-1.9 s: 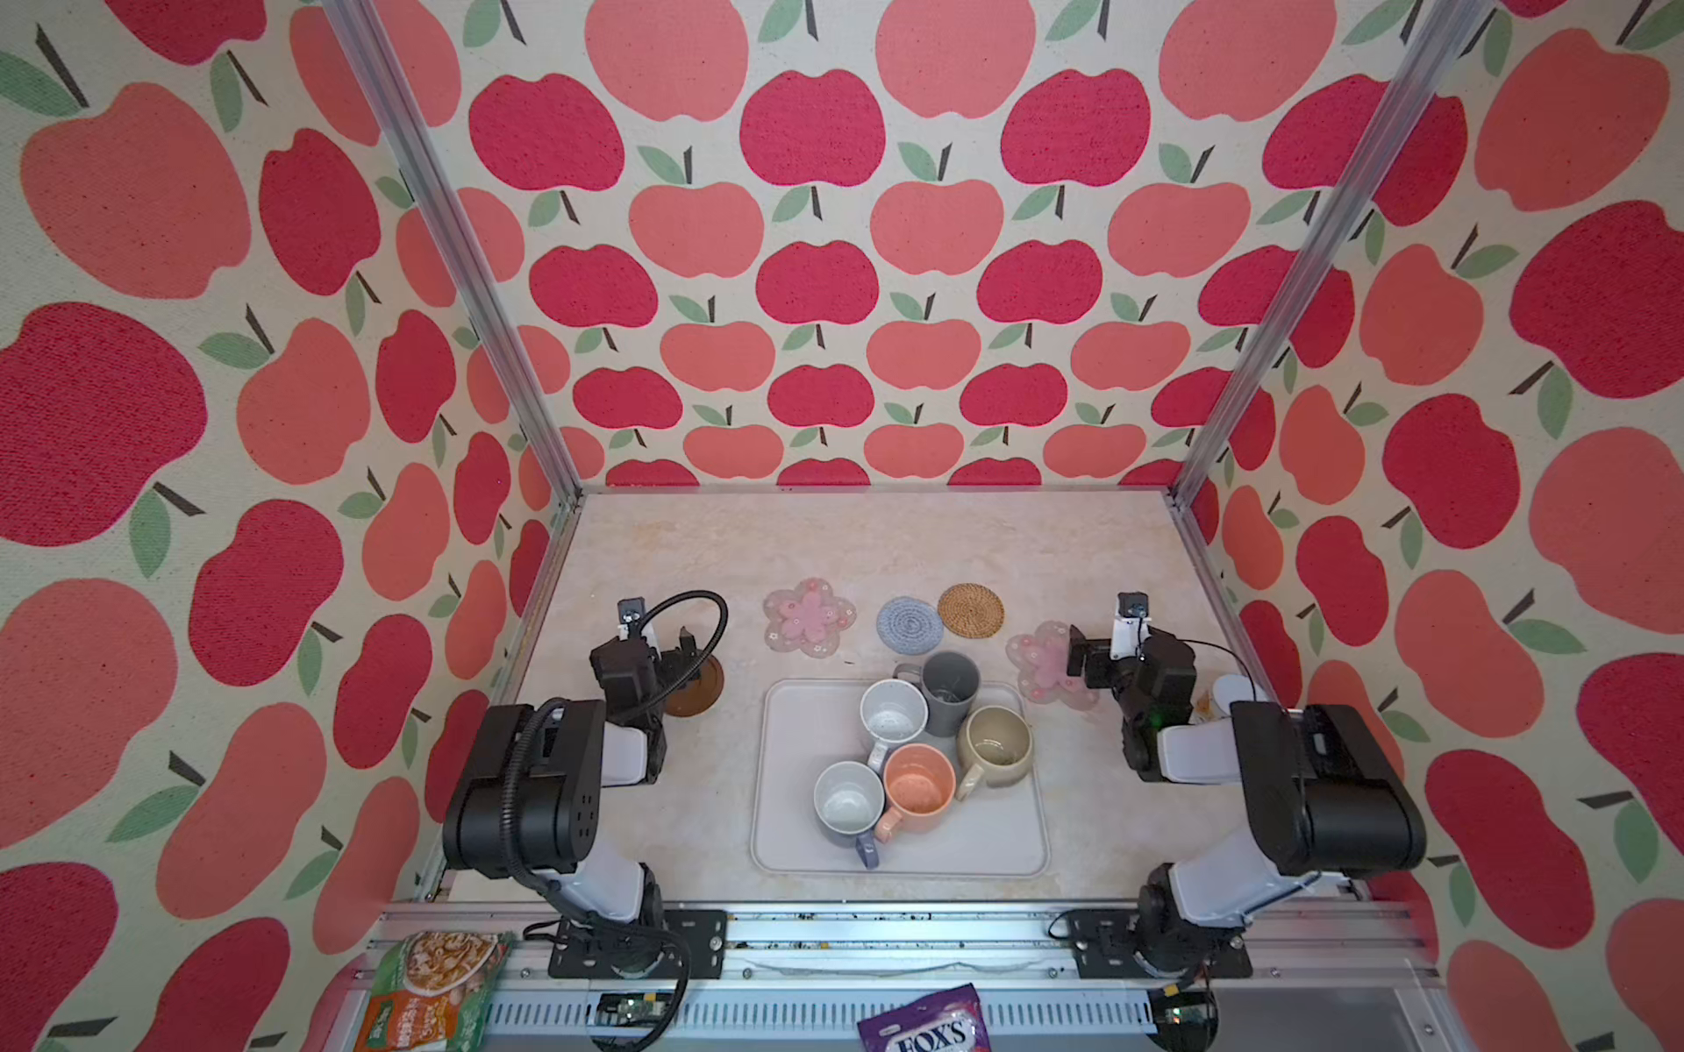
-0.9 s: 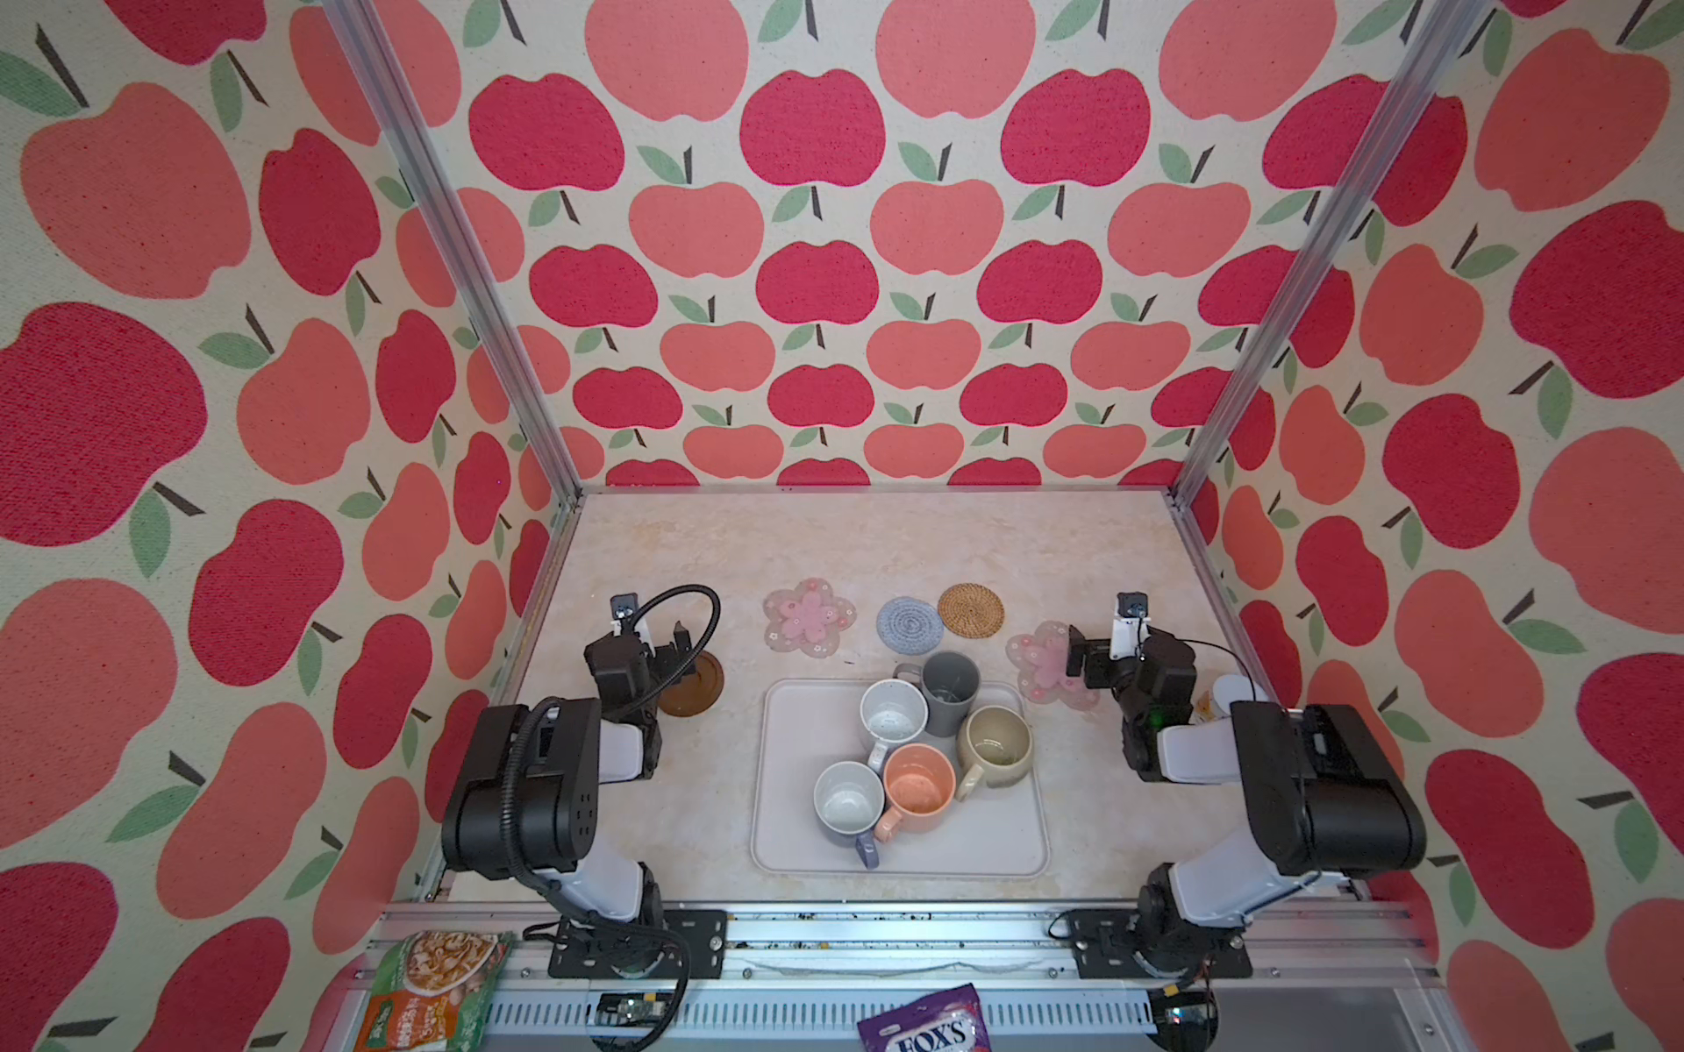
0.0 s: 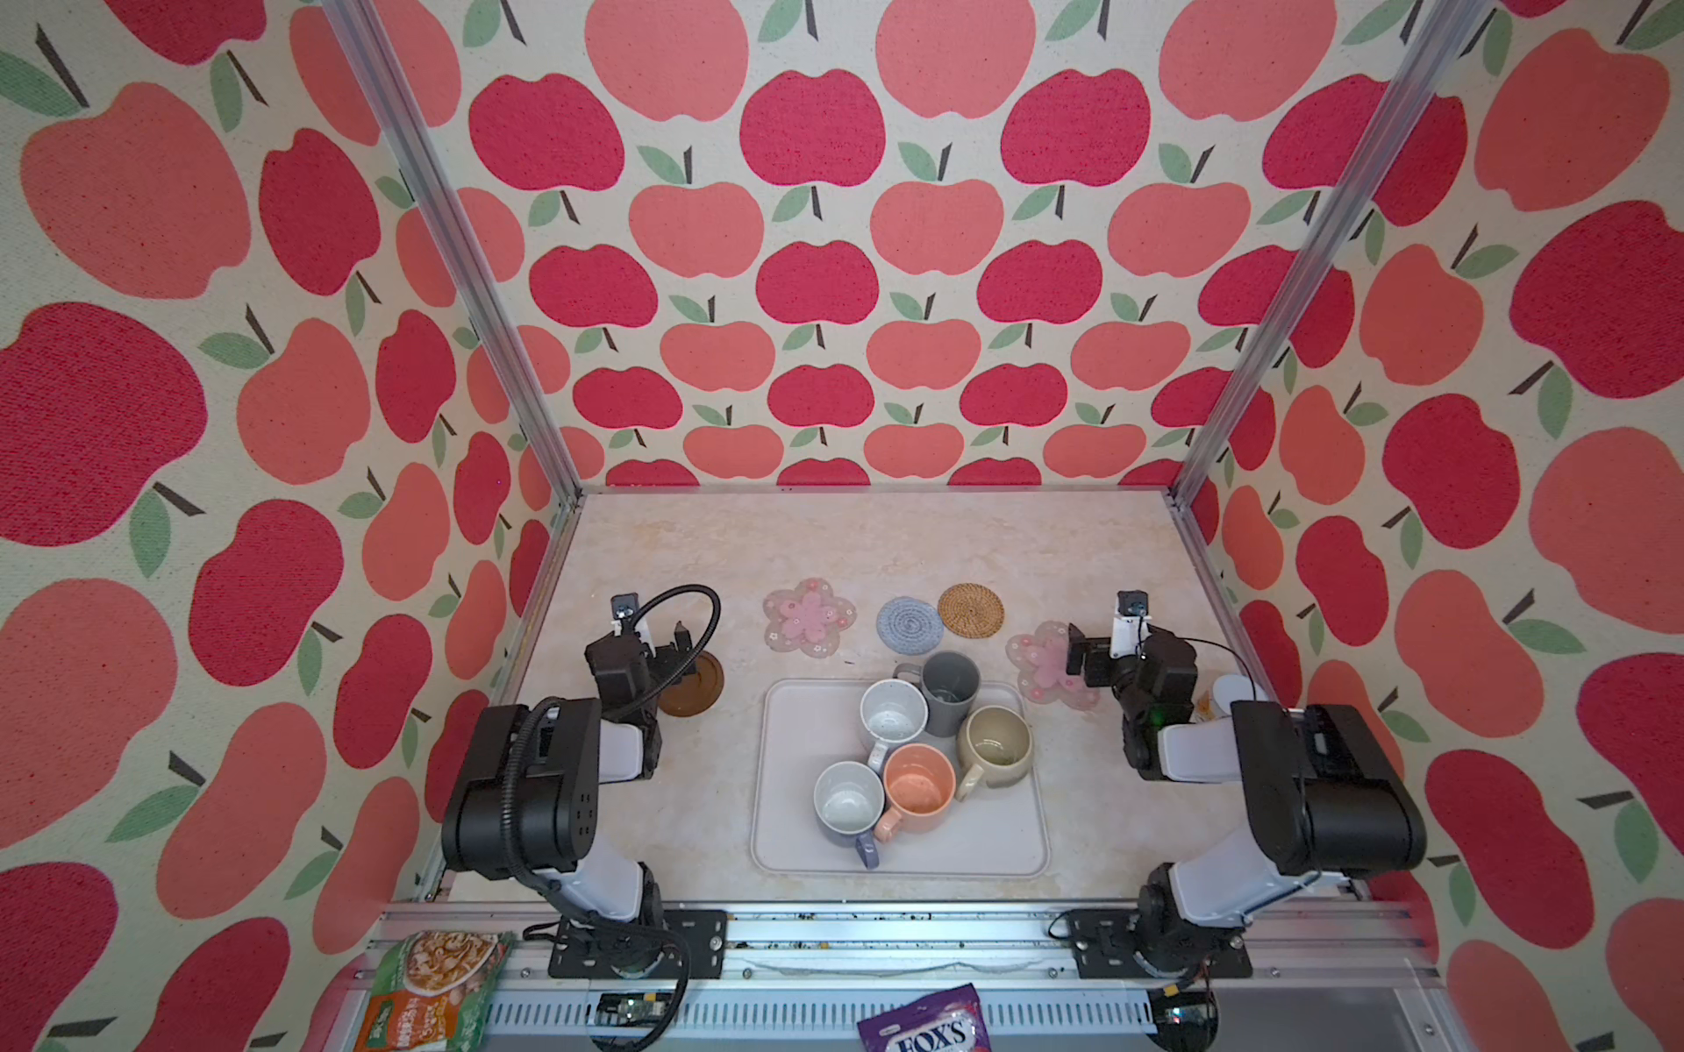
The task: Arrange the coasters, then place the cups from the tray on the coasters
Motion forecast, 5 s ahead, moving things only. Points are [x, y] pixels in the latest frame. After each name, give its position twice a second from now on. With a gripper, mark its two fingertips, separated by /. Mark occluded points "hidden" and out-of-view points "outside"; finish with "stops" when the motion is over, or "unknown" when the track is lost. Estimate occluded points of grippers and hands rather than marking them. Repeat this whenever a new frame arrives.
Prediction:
left gripper: [642, 623]/[682, 626] [642, 621]/[682, 623] [649, 574]/[691, 576] [679, 556]/[720, 559] [706, 559]/[743, 563] [721, 558]/[755, 565] [737, 571]/[768, 586] [758, 579]/[776, 613] [761, 580]/[780, 614] [763, 580]/[784, 613] [763, 572]/[789, 603]
right gripper: [1068, 668]/[1074, 629] [1068, 668]/[1074, 629] [1078, 624]/[1081, 582] [1025, 593]/[1021, 551] [942, 583]/[931, 544] [866, 594]/[852, 558] [839, 610]/[839, 573] [826, 626]/[832, 589] [820, 633]/[828, 594] [810, 639]/[822, 599] [803, 642]/[816, 598]

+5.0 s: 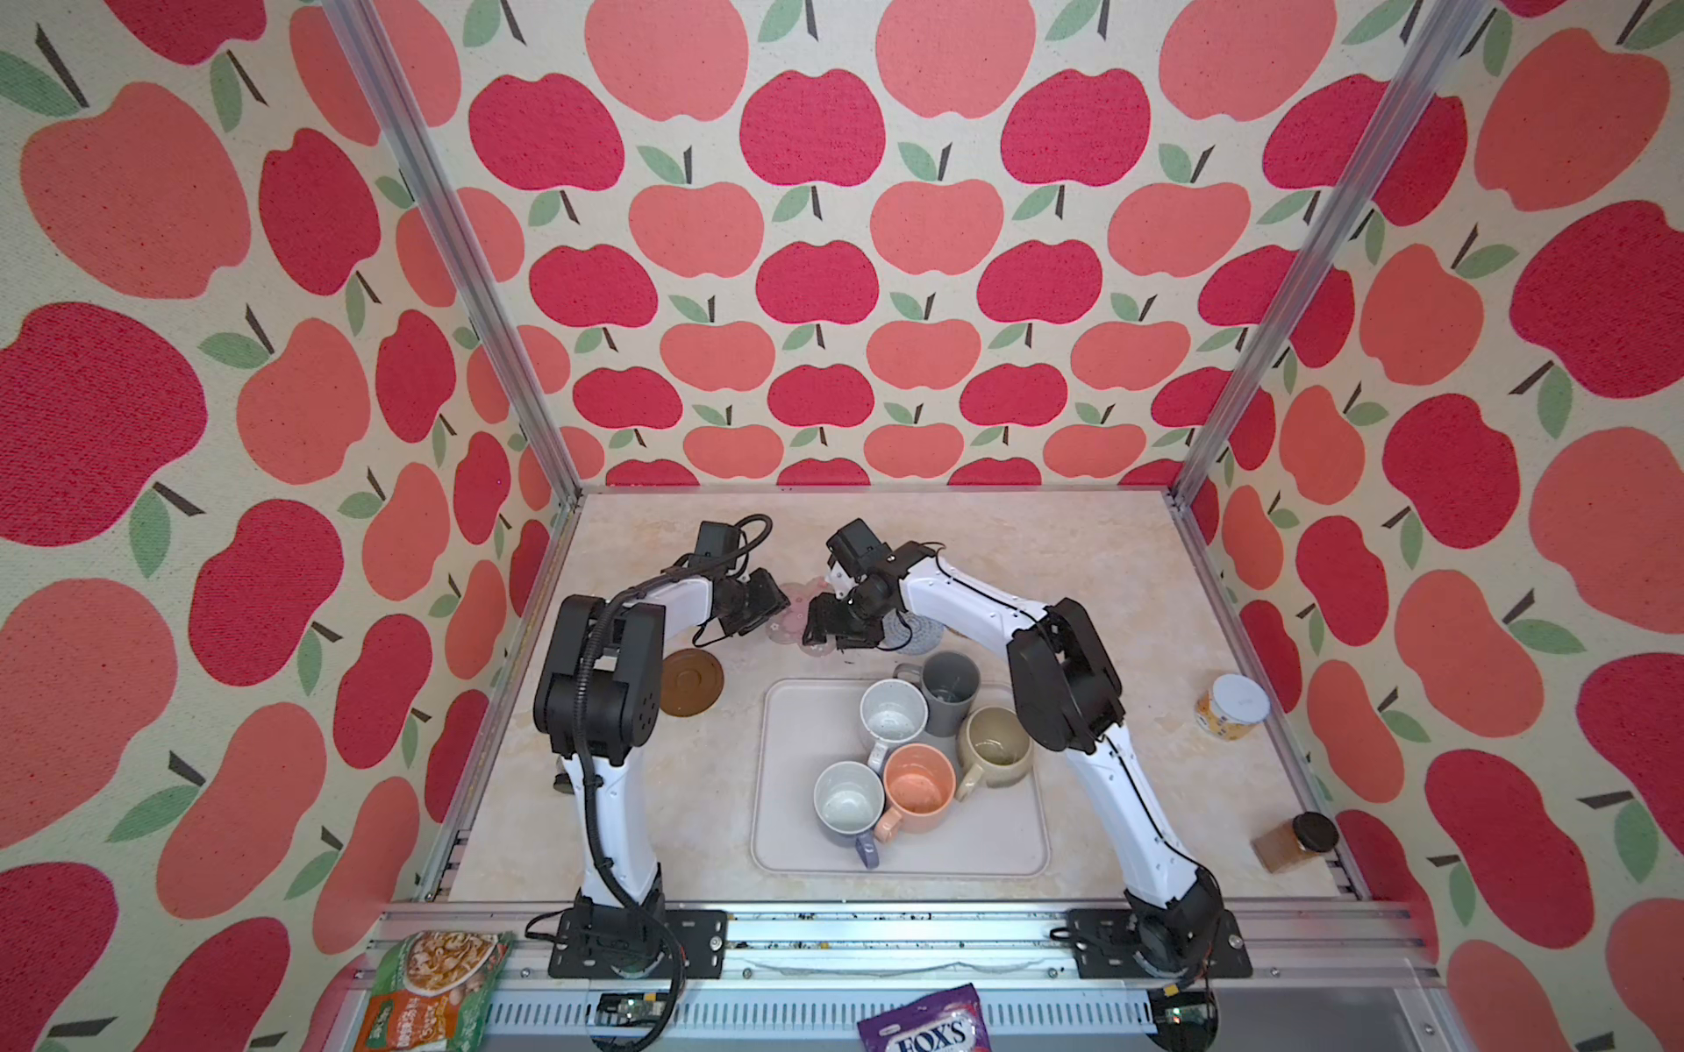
pink flower coaster: [808, 615] [808, 612] [805, 604] [807, 593] [808, 589] [807, 582] [805, 566] [803, 549] stops
left gripper: [763, 571]/[789, 602] [763, 565]/[792, 596] [760, 555]/[789, 584] [756, 561]/[789, 592] [753, 563]/[789, 594] [751, 554]/[788, 584] [748, 538]/[785, 564] [745, 523]/[782, 544] stops
right gripper: [803, 642]/[816, 597] [800, 639]/[813, 594] [796, 632]/[812, 585] [813, 600]/[831, 560] [817, 589]/[835, 552] [815, 581]/[835, 546] [814, 561]/[838, 532] [813, 542]/[842, 517] [816, 534]/[846, 512] [819, 529]/[850, 507] [839, 527]/[869, 506]

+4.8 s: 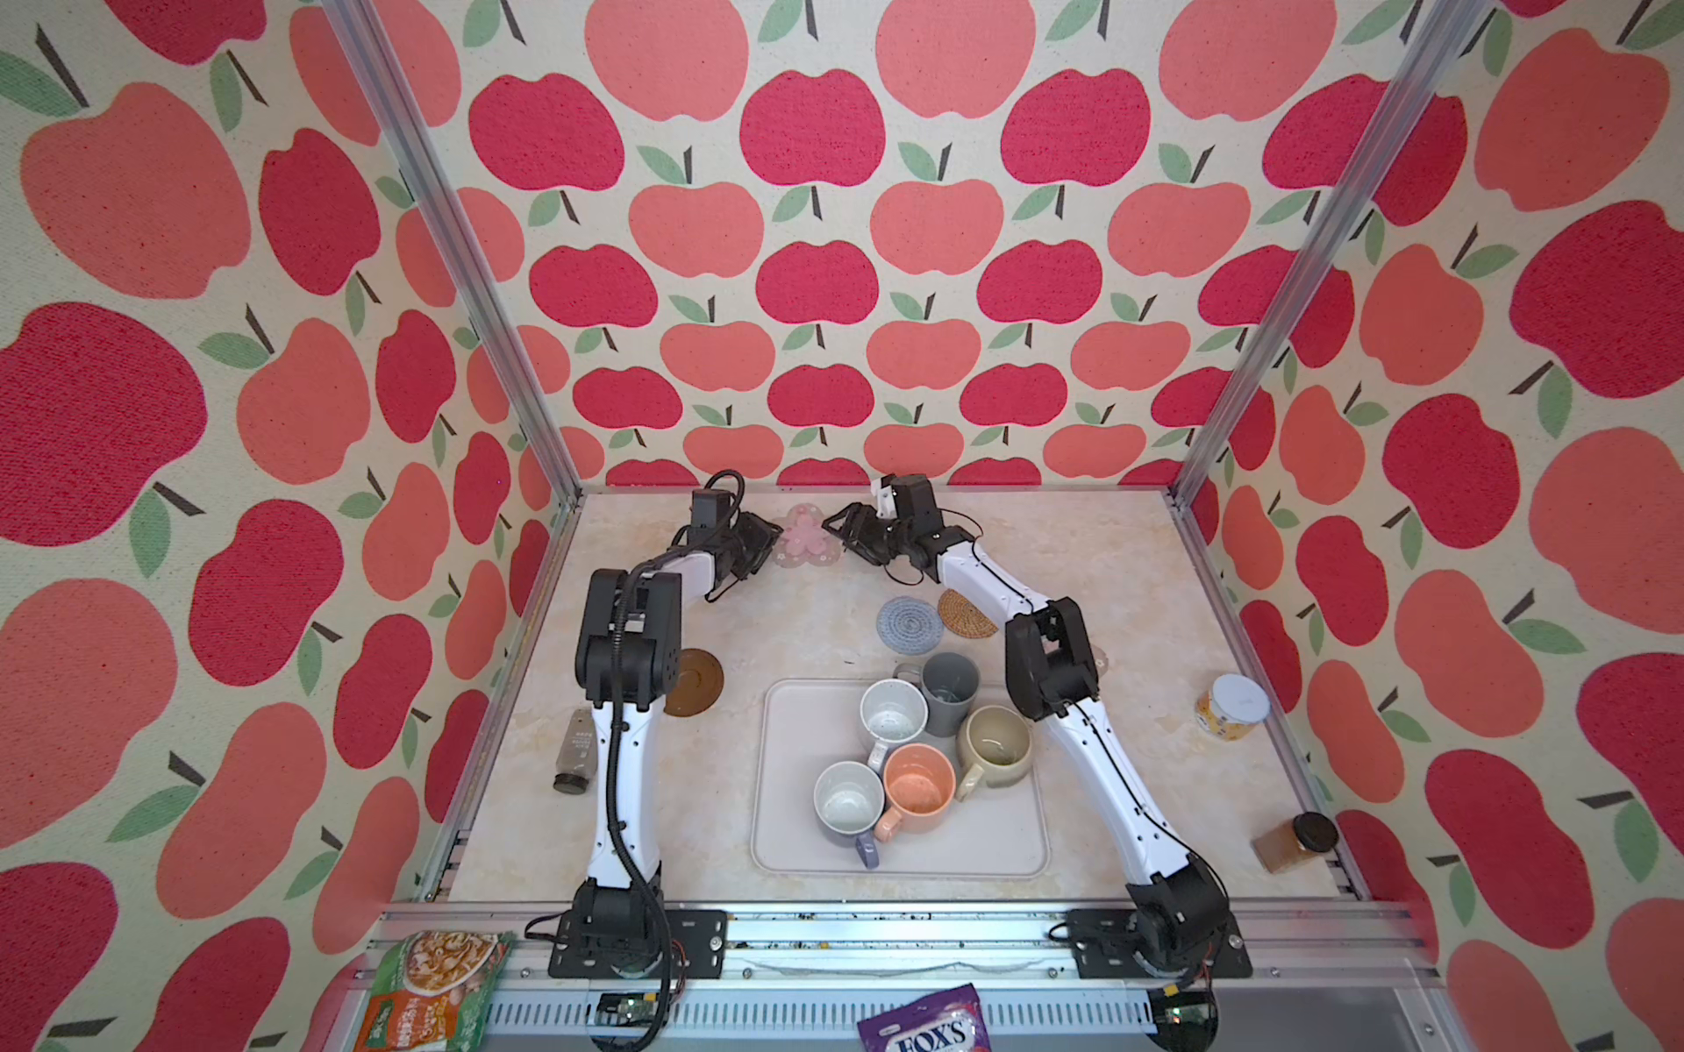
pink flower coaster: [1055, 663] [1055, 663] [1055, 663] [1055, 663] [1055, 663] [1055, 663] [1053, 661] [1051, 651] [1051, 636] [1052, 616] [1054, 599]
left gripper: [745, 513]/[782, 531] [749, 516]/[782, 540] [754, 520]/[783, 550] [760, 527]/[788, 561] [769, 530]/[795, 567] [771, 536]/[797, 575] [769, 545]/[795, 585] stops
right gripper: [821, 526]/[852, 505] [859, 529]/[888, 506] [907, 541]/[934, 517] [989, 594]/[1014, 566] [1029, 662]/[1050, 627] [1031, 697]/[1052, 660] [1027, 695]/[1050, 658] [1023, 675]/[1048, 642] [1021, 652]/[1047, 620] [1021, 629]/[1045, 598] [1019, 607]/[1043, 575]

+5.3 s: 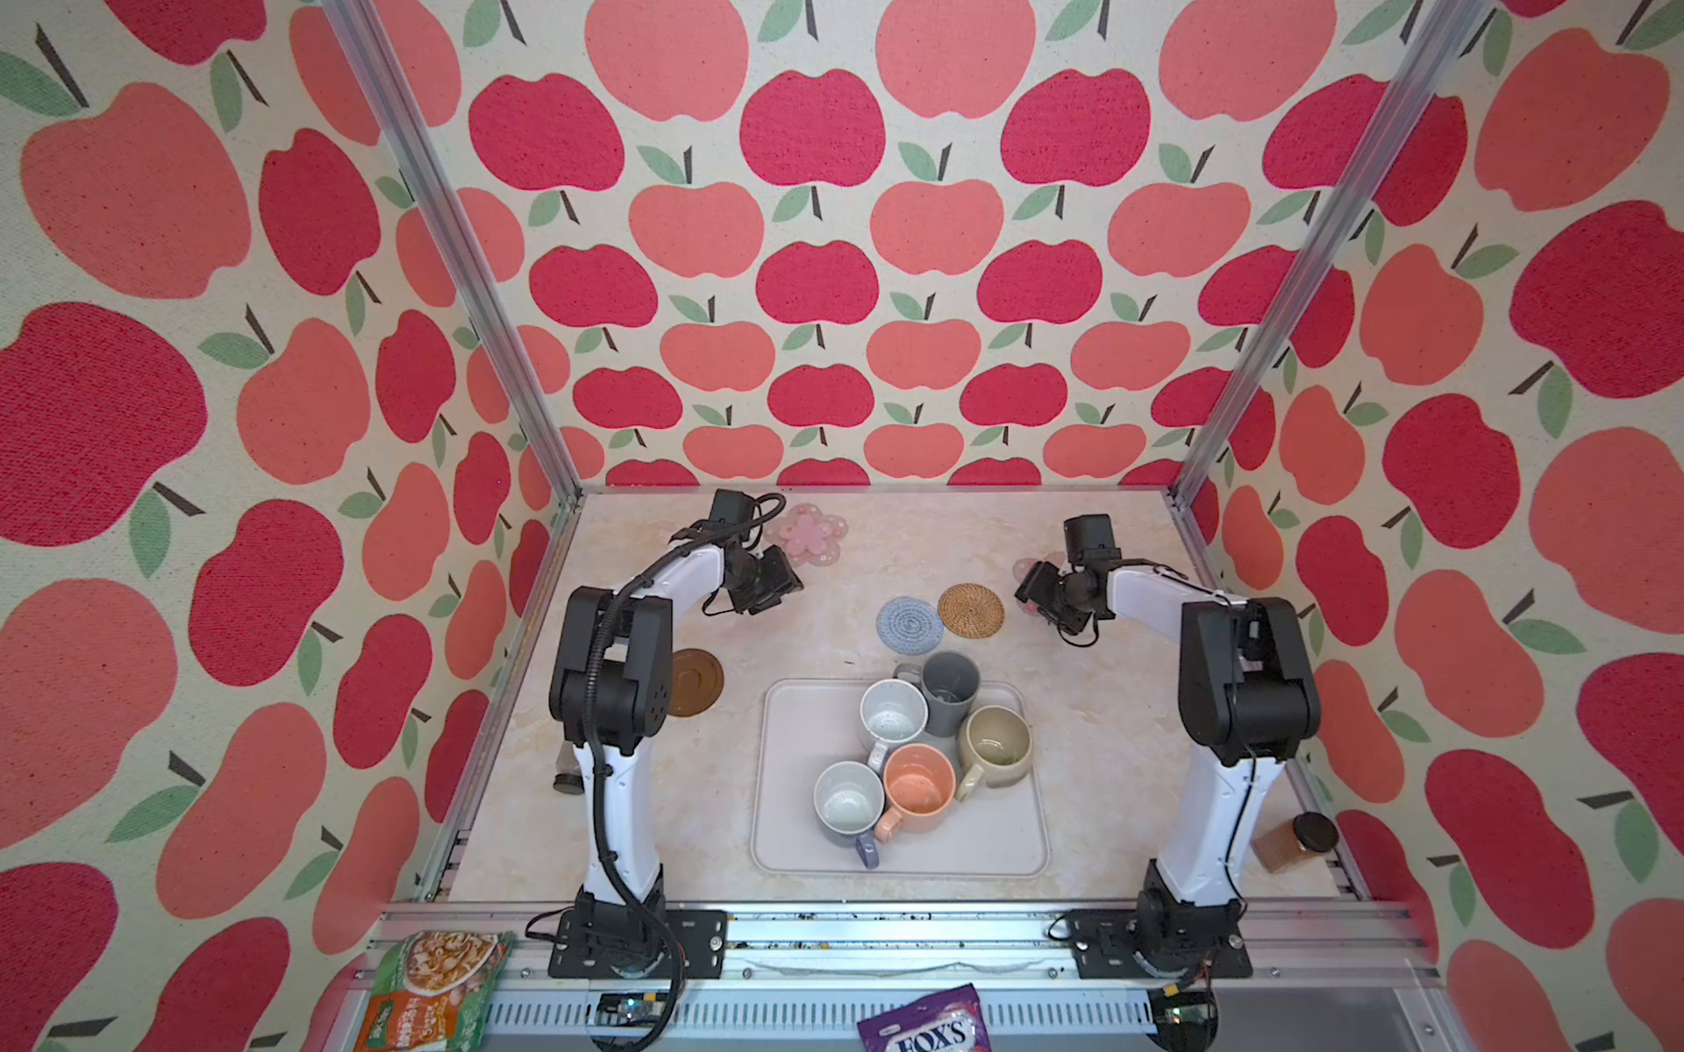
pink flower coaster: [1055, 589] [1055, 586] [1055, 586] [1055, 586] [1050, 585] [1027, 579] [1002, 569] [980, 563] [960, 558] [937, 555] [934, 552]
tan woven round coaster: [971, 610] [971, 610] [971, 610] [971, 610] [971, 610] [968, 610] [955, 612] [944, 615] [934, 618] [929, 613] [924, 608]
blue-grey round coaster: [908, 623] [908, 623] [908, 623] [908, 623] [908, 623] [906, 624] [894, 629] [883, 637] stops
left gripper: [774, 547]/[803, 584] [776, 544]/[803, 581] [771, 544]/[800, 584] [771, 545]/[799, 585] [771, 550]/[798, 589] [772, 545]/[801, 584] [777, 524]/[808, 560] [804, 514]/[836, 546] [850, 515]/[884, 547] [860, 521]/[895, 552] [871, 515]/[908, 547]
right gripper: [1016, 594]/[1039, 563] [1031, 586]/[1058, 555] [1081, 581]/[1108, 550] [1073, 585]/[1101, 557] [1063, 579]/[1092, 550] [1037, 568]/[1064, 537] [1012, 555]/[1041, 527] [991, 544]/[1022, 519] [974, 539]/[1005, 513] [950, 539]/[984, 515] [942, 537]/[976, 513]

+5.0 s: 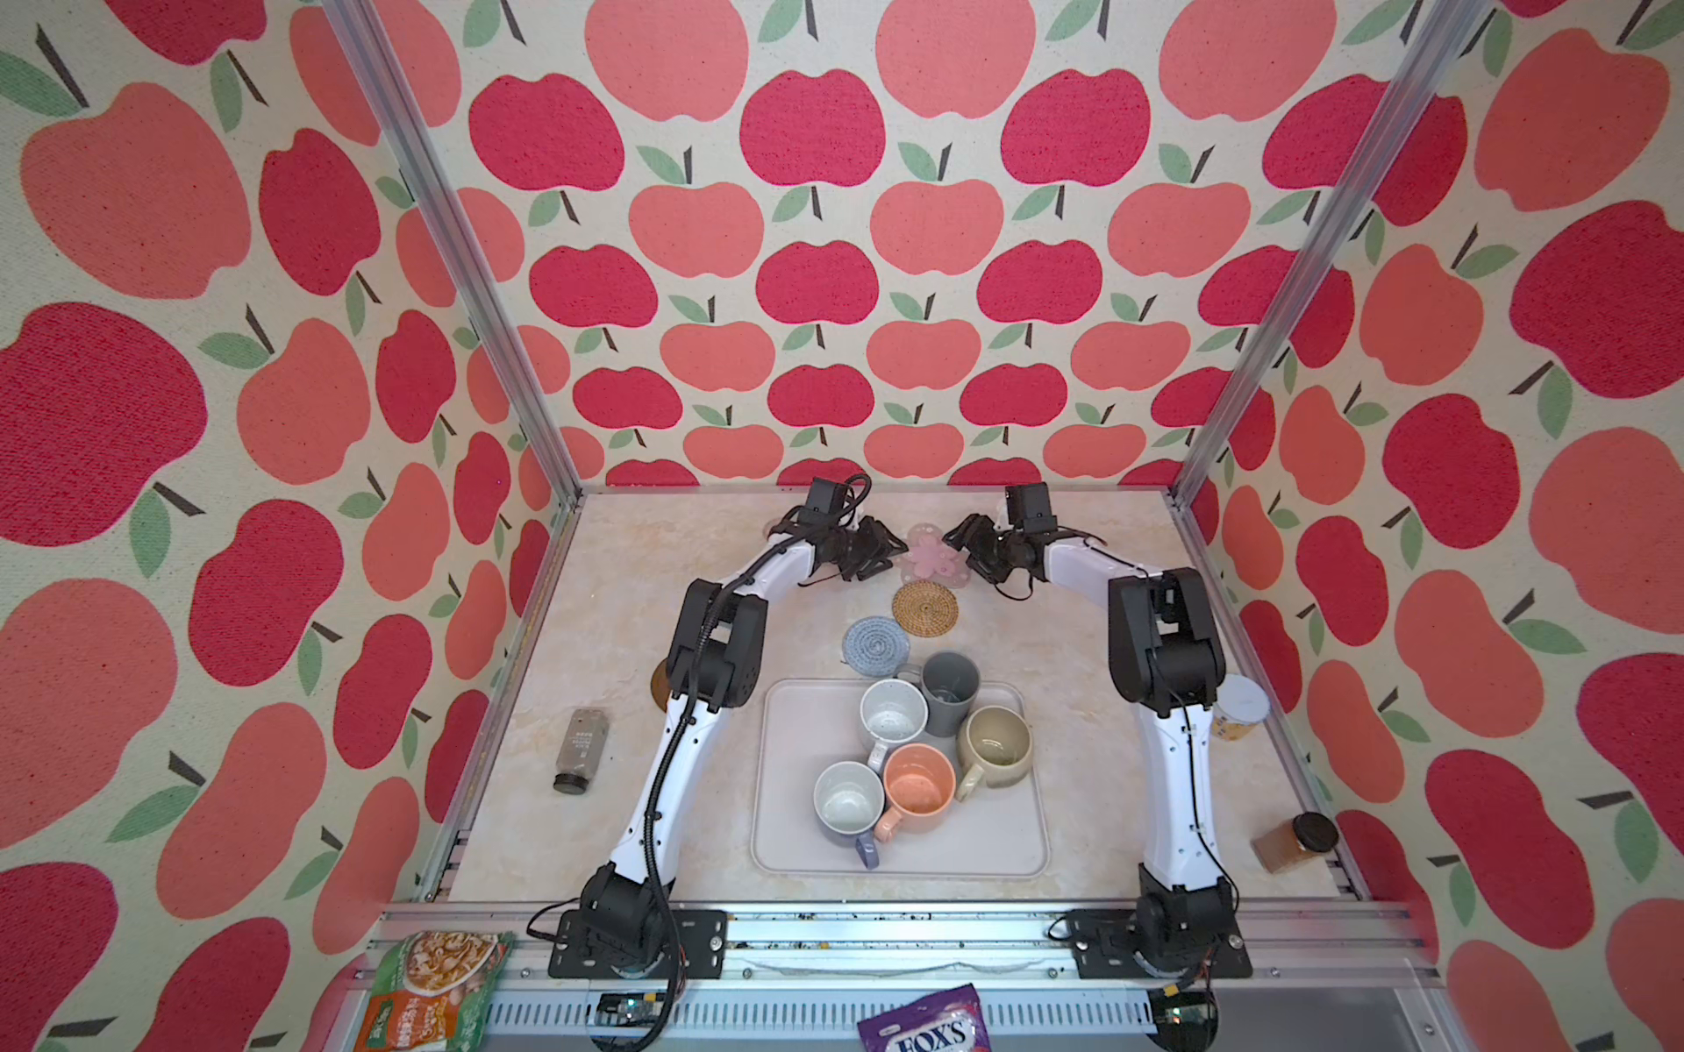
left gripper: [871, 515]/[908, 547] [874, 509]/[913, 537] [876, 503]/[913, 525] [877, 502]/[913, 523] [879, 502]/[916, 523] [895, 505]/[931, 526] [905, 508]/[942, 529] [892, 504]/[929, 525] [887, 502]/[924, 523] [895, 502]/[931, 521] [874, 497]/[910, 518]
right gripper: [942, 537]/[976, 513] [947, 524]/[981, 503] [947, 517]/[981, 495] [948, 516]/[982, 495] [950, 518]/[984, 497] [963, 521]/[1000, 502] [976, 521]/[1013, 500] [976, 521]/[1013, 500] [976, 521]/[1013, 502] [966, 518]/[1002, 497] [981, 523]/[1018, 505]

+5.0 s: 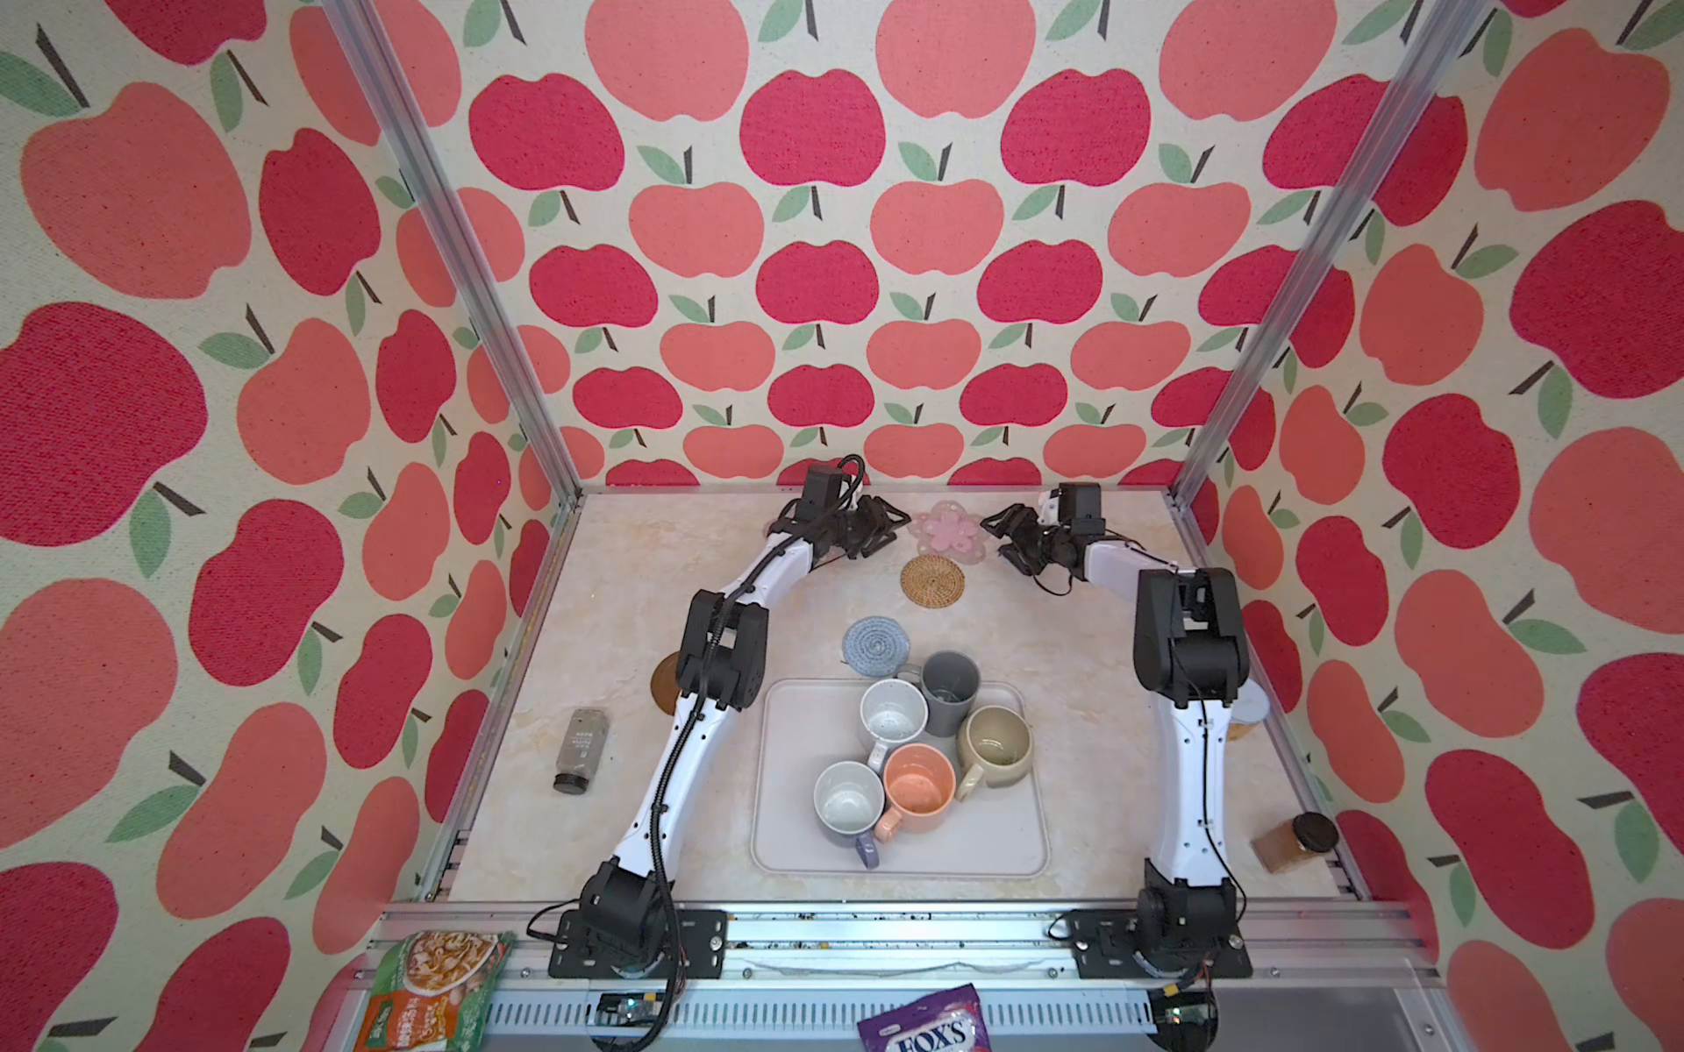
tan woven round coaster: [931, 581] [931, 581] [931, 581] [931, 581] [931, 581] [931, 581] [931, 581] [940, 591] [965, 608] [989, 617] [985, 624]
left gripper: [874, 497]/[910, 518] [850, 442]/[884, 468] [805, 518]/[834, 555] [836, 531]/[865, 568] [846, 529]/[875, 566] [842, 537]/[871, 573] [833, 534]/[862, 571] [830, 532]/[859, 571] [826, 537]/[855, 573] [825, 546]/[853, 583] [843, 564]/[868, 608]
right gripper: [981, 523]/[1018, 505] [1000, 518]/[1037, 494] [971, 552]/[1000, 523] [953, 570]/[980, 541] [948, 578]/[969, 547] [942, 576]/[945, 539] [928, 588]/[926, 551] [940, 613]/[937, 576] [964, 632]/[962, 594] [986, 641]/[986, 601] [984, 648]/[984, 609]

